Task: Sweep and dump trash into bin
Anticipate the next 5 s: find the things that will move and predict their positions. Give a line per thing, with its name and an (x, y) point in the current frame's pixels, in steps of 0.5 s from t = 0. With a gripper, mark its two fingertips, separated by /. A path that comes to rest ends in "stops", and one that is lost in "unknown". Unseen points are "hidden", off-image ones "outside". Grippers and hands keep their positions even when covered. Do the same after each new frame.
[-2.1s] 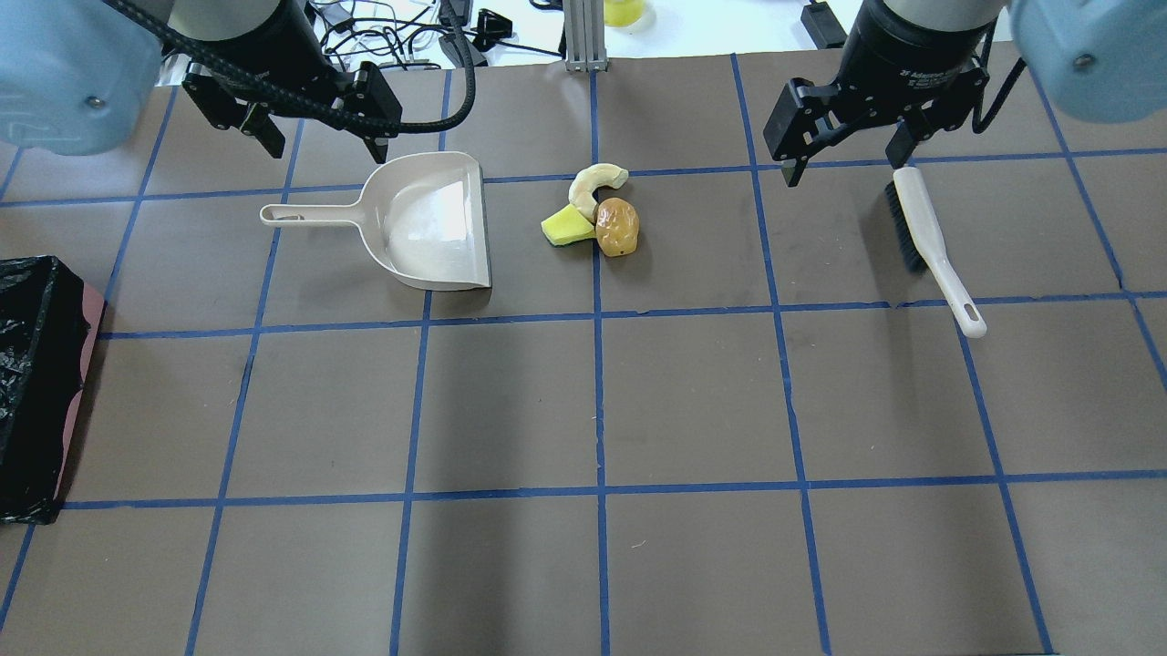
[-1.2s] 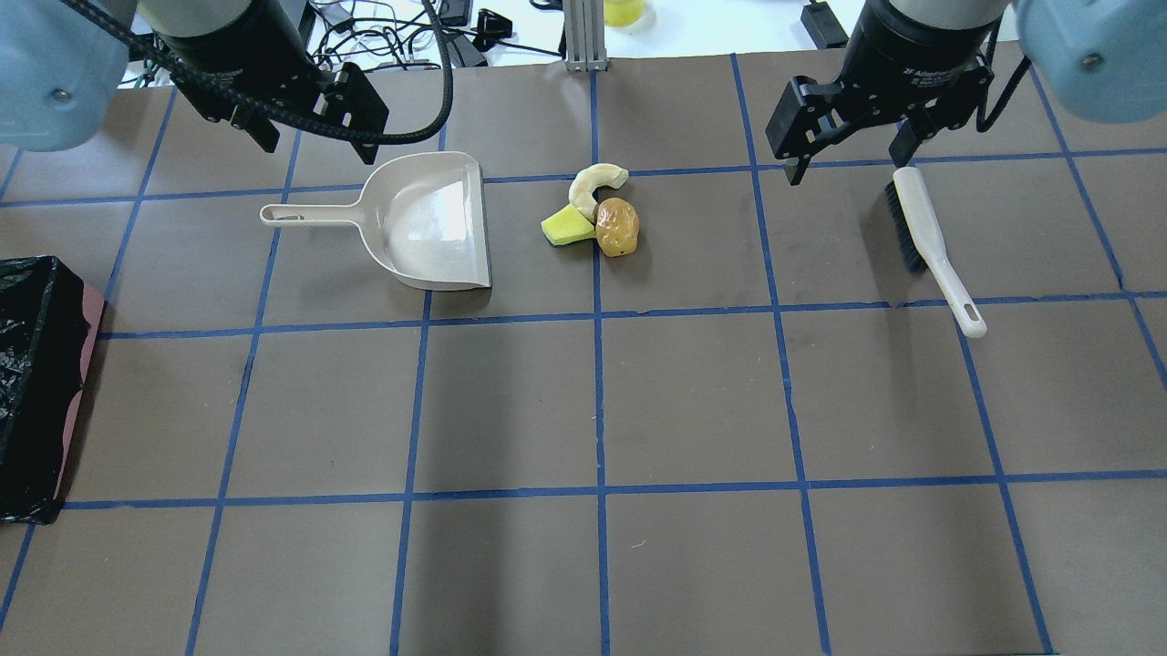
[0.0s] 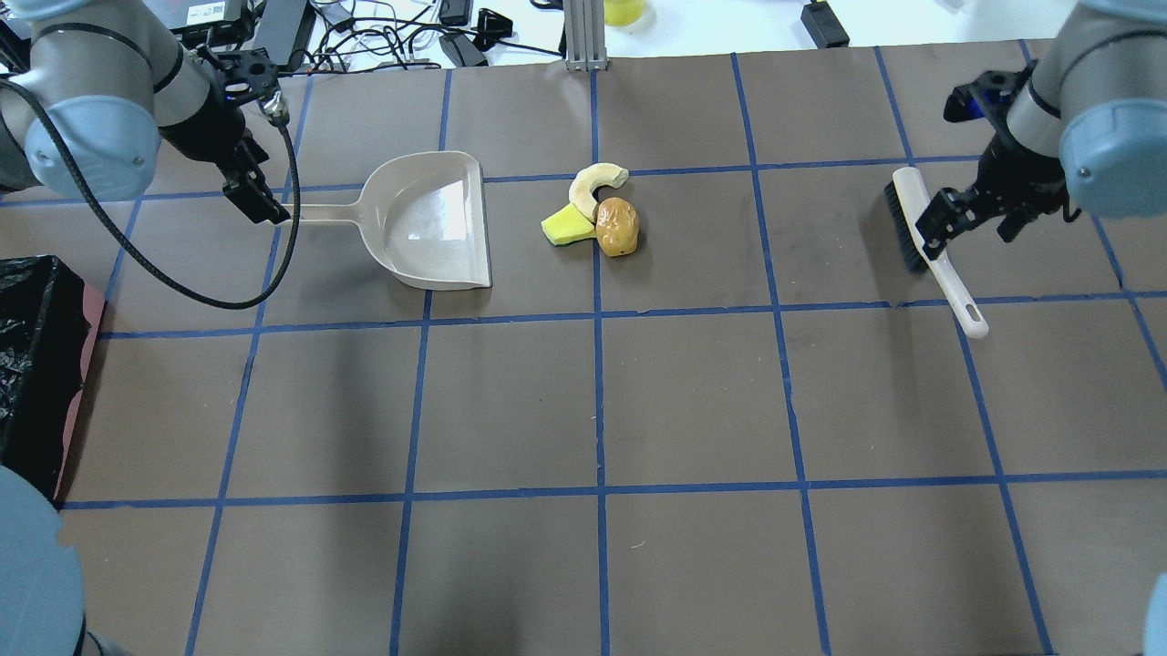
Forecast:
white hand brush with black bristles: (930, 242) (930, 242) (930, 242) (930, 242) (930, 242) (930, 242) (931, 241) (936, 232) (916, 217) (885, 203) (781, 192)
robot's left gripper: (263, 169)/(283, 223) (280, 197)/(281, 249) (290, 206)/(288, 255) (299, 209)/(297, 254) (305, 209)/(303, 251) (311, 217)/(309, 248) (321, 223)/(319, 240) (324, 216)/(323, 234) stops
robot's right gripper: (929, 252)/(999, 236) (949, 307)/(1013, 293) (940, 319)/(1004, 308) (934, 321)/(998, 314) (945, 321)/(983, 317) (950, 319)/(979, 316) (956, 318)/(975, 315) (962, 309)/(981, 307) (963, 301)/(983, 299) (907, 277)/(928, 275) (791, 260)/(812, 258)

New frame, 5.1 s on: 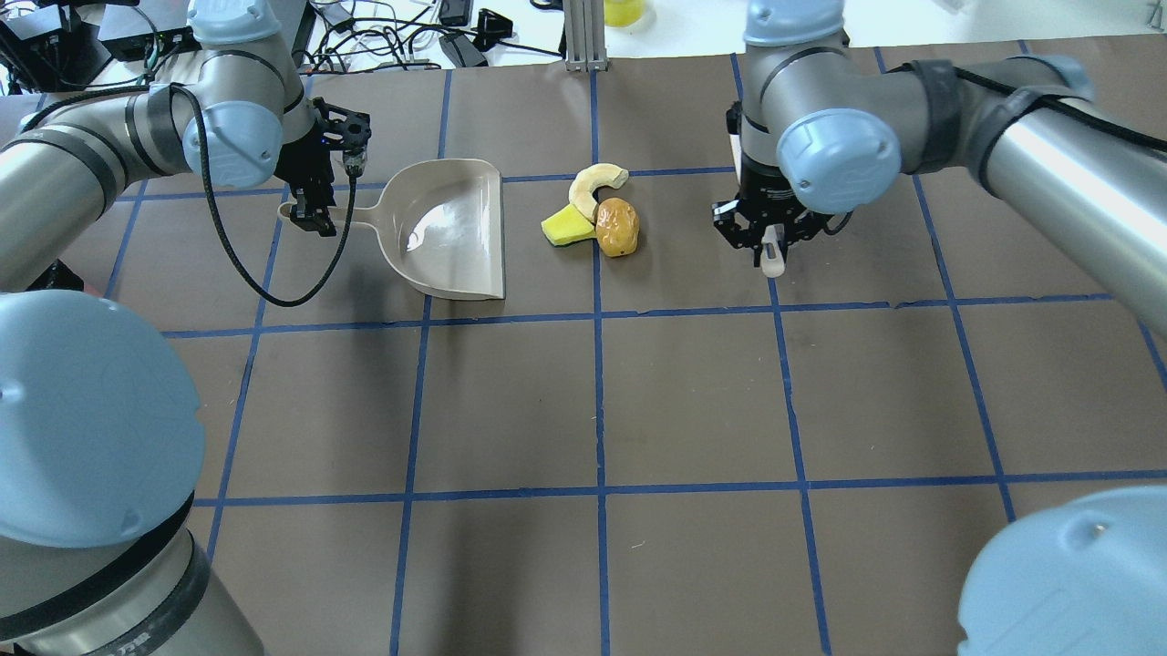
white hand brush with black bristles: (755, 190) (676, 208) (643, 224) (626, 229) (604, 234) (575, 243) (544, 255) (509, 266) (474, 271) (456, 263) (490, 232)
yellow sponge piece: (567, 226) (567, 226) (567, 226) (563, 225) (550, 220) (525, 213) hidden hidden hidden hidden (447, 199)
brown potato-like lump: (618, 226) (618, 226) (615, 226) hidden hidden hidden hidden (430, 248) hidden hidden (430, 248)
pale curved peel piece: (594, 184) (594, 184) (594, 184) (594, 184) hidden hidden (552, 186) (545, 188) hidden hidden hidden
robot's right gripper: (762, 261)/(782, 259) (686, 282)/(705, 280) (652, 298)/(671, 296) (634, 302)/(653, 301) (611, 308)/(630, 308) (584, 313)/(603, 313) (553, 328)/(572, 327) (519, 341)/(538, 339) (477, 342)/(496, 340) (444, 345)/(464, 344) (500, 312)/(520, 311)

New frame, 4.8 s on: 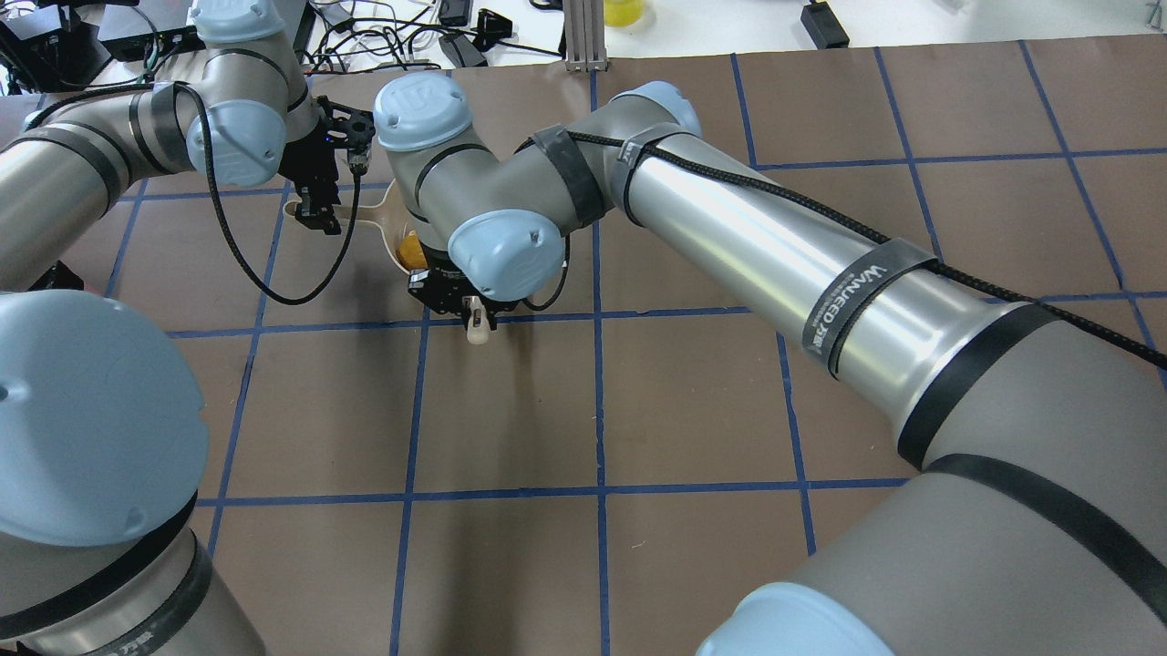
beige dustpan: (423, 224) (423, 224) (423, 224) (423, 224) (423, 224) (423, 224) (423, 224) (423, 224) (423, 224) (422, 222) (411, 202)
white hand brush with black bristles: (461, 250) (556, 193) (626, 158) (640, 163) (616, 182) (579, 208) (531, 223) (485, 239) (478, 235) (542, 210) (774, 175)
yellow sponge piece: hidden (447, 199) (447, 199) (447, 199) (447, 199) (447, 199) (433, 202) (425, 204) (429, 204) (428, 203) (412, 184)
brown potato-like lump: (430, 248) (430, 248) (430, 248) (430, 248) (430, 248) (430, 248) (430, 248) (430, 248) (430, 248) (429, 245) (417, 227)
pale curved peel piece: hidden hidden (540, 190) (540, 190) (539, 190) (537, 190) (493, 201) (458, 204) hidden (464, 199) (453, 178)
robot's right gripper: (472, 326)/(492, 325) (567, 274)/(587, 274) (637, 241)/(657, 240) (637, 244)/(656, 243) (611, 266)/(629, 265) (582, 284)/(601, 283) (541, 301)/(560, 300) (492, 311)/(511, 311) (481, 309)/(500, 310) (602, 252)/(622, 254) (785, 227)/(806, 229)

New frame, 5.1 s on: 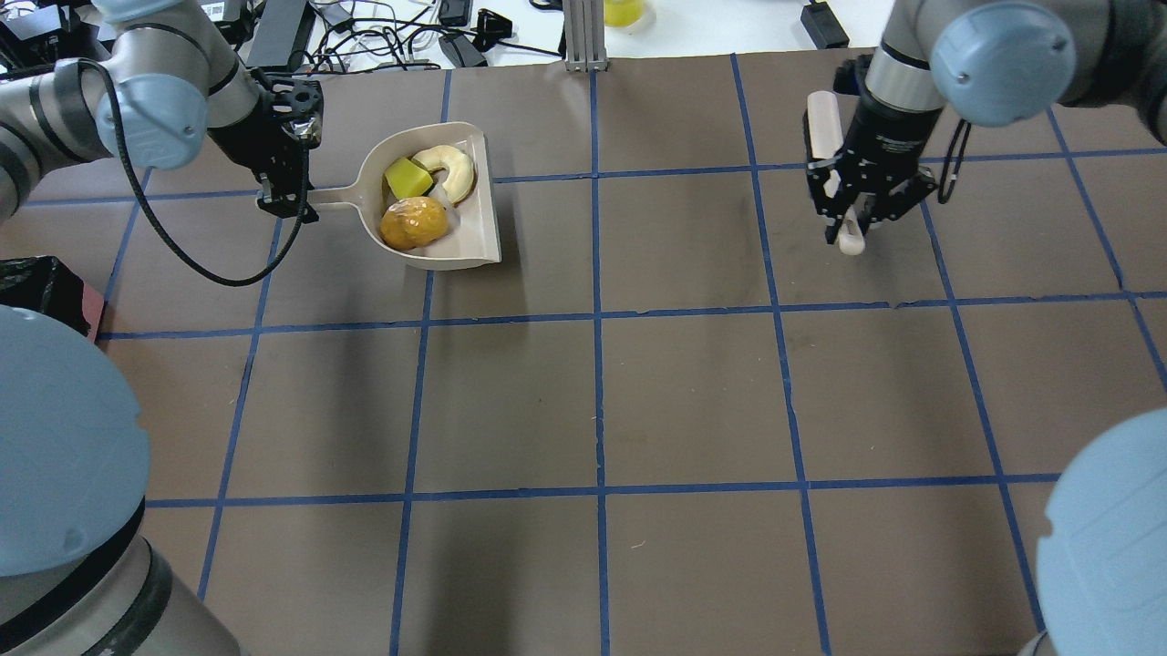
beige dustpan: (408, 197) (286, 215) (164, 232) (53, 257) (11, 284) hidden hidden hidden hidden hidden hidden
white hand brush with black bristles: (831, 166) (872, 189) (913, 212) (944, 230) (940, 234) stops
yellow sponge piece: (408, 179) (289, 196) (170, 213) (78, 226) hidden hidden hidden hidden hidden hidden hidden
brown potato-like lump: (414, 222) (287, 243) (160, 264) (62, 281) hidden hidden hidden hidden hidden hidden hidden
pale curved peel piece: (450, 173) (333, 190) (215, 207) (94, 229) (16, 253) hidden hidden hidden hidden hidden hidden
robot's left gripper: (315, 207)/(314, 225) (232, 202)/(231, 220) (112, 216)/(106, 236) outside outside outside outside outside outside outside outside
robot's right gripper: (828, 238)/(849, 240) (937, 277)/(957, 276) (969, 300)/(989, 298) (970, 303)/(989, 302) (963, 305)/(991, 304) (954, 298)/(1008, 296) (962, 275)/(1028, 274) (991, 225)/(1072, 226) (993, 173)/(1088, 177) (896, 160)/(1001, 161) (830, 169)/(939, 162)

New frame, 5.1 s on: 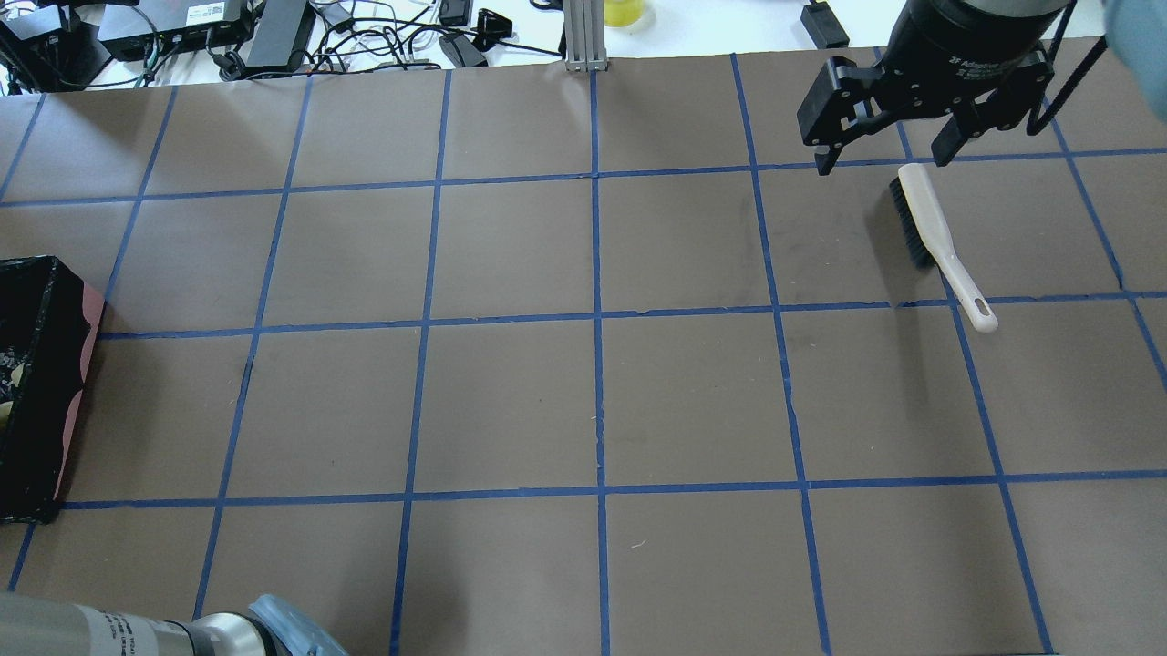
beige dustpan: hidden hidden hidden hidden hidden hidden (11, 328) (29, 313) (151, 254) (287, 194) (350, 198)
robot's left gripper: outside outside outside outside outside outside outside outside (100, 185)/(92, 211) (201, 176)/(196, 198) (272, 171)/(267, 190)

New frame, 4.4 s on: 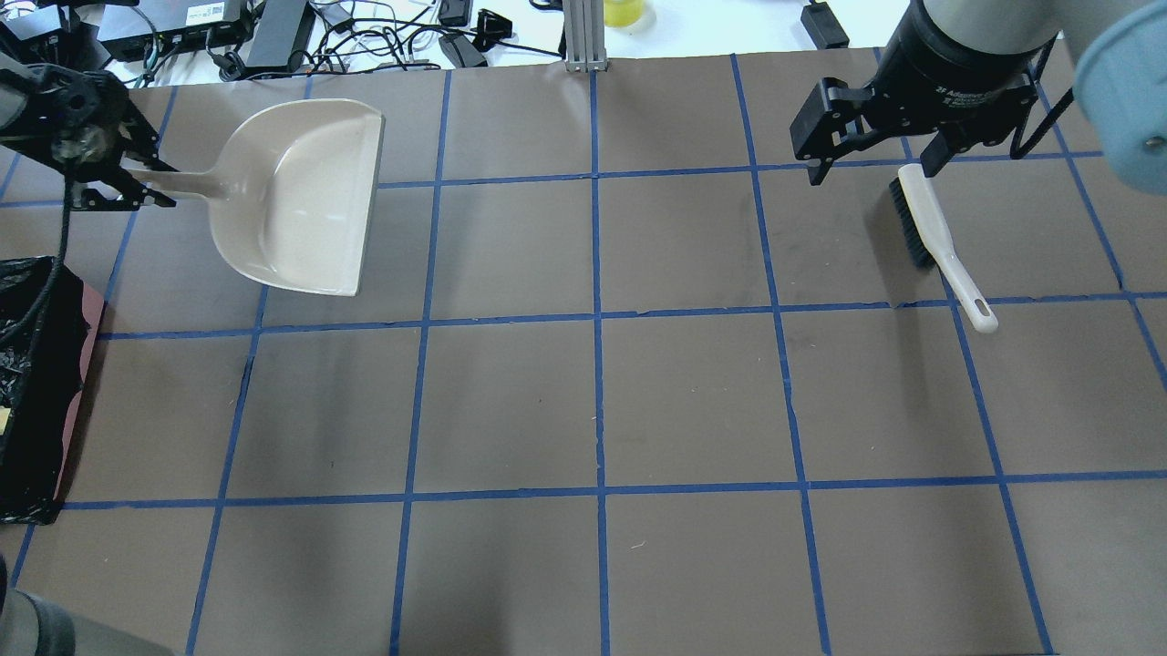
beige dustpan: (279, 193) (342, 198) (401, 203) (402, 208) (403, 214) (402, 218) stops
robot's left gripper: (194, 179)/(187, 202) (262, 170)/(257, 189) (314, 185)/(308, 202) (317, 191)/(311, 208) (318, 201)/(312, 218) (315, 204)/(307, 224) (315, 175)/(303, 221) (332, 143)/(337, 195) (322, 142)/(352, 198) (295, 177)/(356, 221) (253, 199)/(343, 219)

